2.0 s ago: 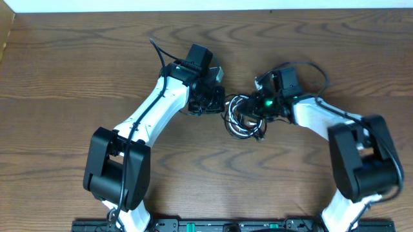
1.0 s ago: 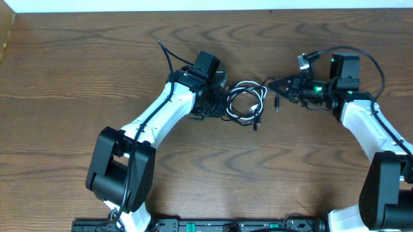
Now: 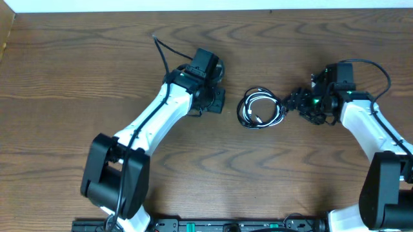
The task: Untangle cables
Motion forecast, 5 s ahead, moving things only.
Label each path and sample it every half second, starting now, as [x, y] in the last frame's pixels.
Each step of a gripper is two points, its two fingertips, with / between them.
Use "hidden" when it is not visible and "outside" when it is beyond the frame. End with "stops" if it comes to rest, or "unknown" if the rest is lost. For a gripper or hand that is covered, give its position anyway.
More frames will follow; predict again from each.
white cable: [262, 110] [262, 110] [263, 110] [263, 111] hidden hidden [238, 98] [239, 99] [240, 99] [237, 99] [253, 107]
short black cable: [261, 108] [261, 108] hidden hidden hidden hidden [235, 101] [235, 102] [234, 102] [232, 103] [249, 108]
long black cable: [262, 108] [262, 108] hidden hidden hidden hidden [235, 99] [236, 101] [236, 101] [234, 102] [251, 107]
robot's left gripper: [217, 103]/[228, 105] [260, 107]/[271, 114] [280, 120]/[290, 127] [273, 118]/[283, 125] [274, 124]/[275, 124] [261, 92]/[262, 93] [250, 95]/[251, 95] [245, 91]/[246, 91] [244, 91]/[246, 91] [244, 91]/[245, 91] [241, 93]/[248, 94]
robot's right gripper: [284, 102]/[299, 112] [324, 100]/[337, 115] [323, 106]/[337, 119] [321, 106]/[335, 119] [314, 106]/[327, 116] [277, 78]/[288, 77] [248, 88]/[259, 89] [248, 90]/[256, 91] [244, 93]/[248, 94] [244, 91]/[245, 91] [268, 103]/[268, 103]

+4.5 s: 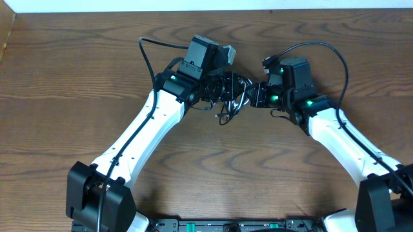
white cable: [237, 99] [253, 107] [268, 115] [276, 112] [280, 100] [281, 73] [275, 71] [272, 92] [278, 99] [289, 105] [288, 104]
short black cable: [232, 103] [249, 108] [266, 114] [275, 109] [280, 96] [281, 69] [274, 68] [272, 90] [278, 94] [286, 99] [286, 99]
long black cable: [234, 102] [251, 107] [268, 113] [277, 107] [281, 94] [282, 66] [276, 66] [273, 88] [280, 91] [288, 96] [287, 96]
robot's left gripper: [244, 91]/[245, 91] [241, 93]/[248, 94] [263, 114]/[273, 122] [257, 114]/[266, 122] [244, 97]/[255, 104] [241, 82]/[252, 89] [242, 83]/[252, 89] [241, 86]/[252, 92] [239, 89]/[249, 93] [242, 92]/[257, 97] [257, 106]/[268, 107]
robot's right gripper: [244, 91]/[245, 91] [268, 103]/[268, 103] [268, 95]/[268, 95] [279, 88]/[279, 88] [285, 77]/[285, 77] [295, 41]/[295, 41] [295, 40]/[295, 40] [302, 67]/[302, 67] [303, 70]/[303, 70] [300, 73]/[300, 73] [298, 76]/[298, 76]

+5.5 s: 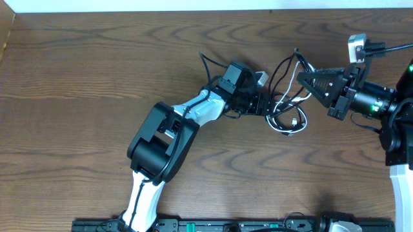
white cable: [289, 107] [282, 108] [256, 92] [245, 86] [228, 85] [223, 89] [220, 95] [218, 101] [223, 106] stops
short black cable: [286, 101] [279, 102] [255, 85] [241, 79] [226, 76] [223, 83] [223, 93] [223, 103] [229, 107] stops
long black cable: [288, 98] [281, 99] [261, 83] [250, 78] [236, 76] [235, 81] [239, 88] [242, 95] [255, 99] [261, 99] [254, 99]
robot's left gripper: [268, 112]/[280, 113] [267, 122]/[268, 123] [205, 90]/[206, 90] [162, 69]/[163, 69] [127, 60]/[128, 60] [165, 62]/[166, 62] [194, 60]/[195, 60] [202, 65]/[202, 65] [215, 72]/[215, 71] stops
robot's right gripper: [298, 76]/[298, 76] [298, 77]/[298, 77] [323, 85]/[323, 85] [368, 102]/[368, 102] [371, 115]/[371, 115] [350, 95]/[363, 107] [294, 79]/[302, 75] [238, 78]/[247, 71] [216, 83]/[228, 76] [214, 76]/[227, 75] [224, 78]/[236, 71]

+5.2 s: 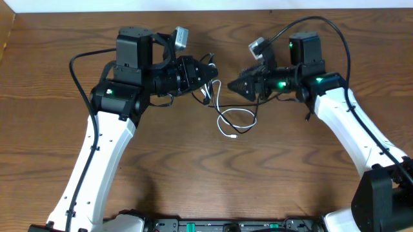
white cable: [223, 107] [223, 107] [223, 96] [211, 116] [209, 122] [210, 124] [214, 115] [225, 91] [235, 67] [226, 86] [221, 82]
short black cable: [231, 108] [231, 108] [221, 99] [217, 135] [219, 145] [222, 145] [232, 140] [252, 125] [271, 110] [260, 144] [253, 157]
long black cable: [252, 99] [258, 100] [247, 98] [240, 109] [242, 112] [246, 111] [254, 107] [269, 96] [284, 85] [281, 105] [281, 111]
robot's left gripper: [216, 74]/[217, 74] [216, 74]/[217, 74] [199, 71]/[200, 71] [158, 82]/[164, 79] [154, 86]/[170, 83] [185, 87]/[200, 88] [201, 98]/[213, 101] [216, 79]/[217, 79] [227, 39]/[228, 40] [228, 18]/[229, 19] outside
robot's right gripper: [228, 86]/[238, 76] [216, 109]/[222, 100] [225, 101]/[225, 101] [298, 70]/[298, 70] [299, 73]/[299, 73] [297, 79]/[297, 79] [296, 80]/[296, 80] [296, 80]/[296, 80] [288, 75]/[288, 75] [262, 74]/[273, 71] [245, 87]/[256, 85]

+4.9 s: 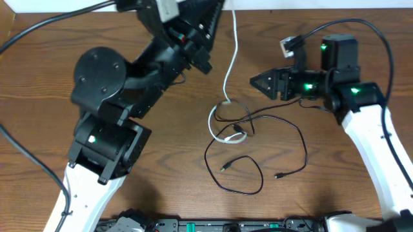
white cable: [226, 84] [209, 78] [188, 81] [196, 82] [65, 109] [164, 82] [218, 78] [201, 88] [201, 84] [194, 75] [198, 74]
long black cable: [277, 111] [290, 111] [293, 107] [336, 97] [329, 101] [307, 106] [306, 117] [304, 115] stops
robot's left gripper: outside outside outside outside outside outside outside [201, 3]/[203, 3] outside outside outside
robot's right gripper: [250, 82]/[261, 79] [229, 101]/[242, 97] [244, 98]/[244, 98] [338, 83]/[338, 83] [319, 82]/[319, 82] [256, 88]/[256, 88] [230, 97]/[254, 97] [239, 69]/[262, 55] [232, 67]/[250, 51] [216, 77]/[219, 47] [190, 85]/[190, 64]

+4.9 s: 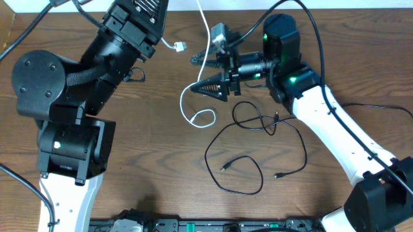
white cable: [199, 75] [190, 72] [242, 52] [306, 60] [371, 69] [396, 76] [407, 55] [408, 55] [404, 64] stops
robot's left gripper: outside outside [171, 30]/[183, 26] [177, 51]/[193, 44] [180, 54]/[195, 48] [179, 54]/[195, 48] [180, 51]/[196, 46] [180, 51]/[196, 45] [180, 51]/[197, 47] [222, 82]/[238, 87] [233, 95]/[251, 96]
robot's right gripper: [192, 87]/[192, 63] [194, 52]/[194, 52] outside outside outside outside outside outside outside [375, 29]/[398, 47] [350, 40]/[374, 55]

